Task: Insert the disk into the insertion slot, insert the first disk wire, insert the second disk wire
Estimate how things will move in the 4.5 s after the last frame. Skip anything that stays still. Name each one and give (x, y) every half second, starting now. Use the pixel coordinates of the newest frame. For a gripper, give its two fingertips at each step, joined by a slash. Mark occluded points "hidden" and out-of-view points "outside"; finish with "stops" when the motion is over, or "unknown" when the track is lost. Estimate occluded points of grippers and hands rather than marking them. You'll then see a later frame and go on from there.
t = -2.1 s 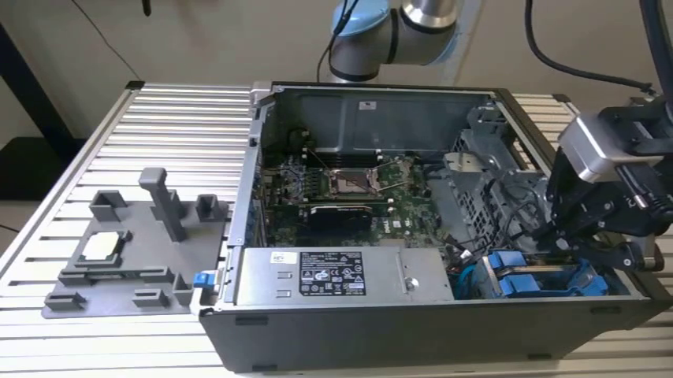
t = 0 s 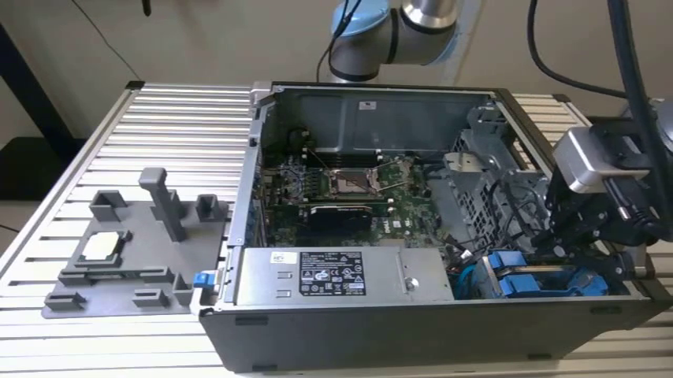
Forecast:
gripper: (543, 246)/(545, 251) (542, 247)/(544, 252) (541, 248)/(543, 253) (540, 248)/(543, 254) (540, 244)/(545, 256) (542, 242)/(547, 254) (545, 238)/(550, 250) (550, 232)/(556, 244) (554, 227)/(560, 239) (555, 226)/(560, 239)

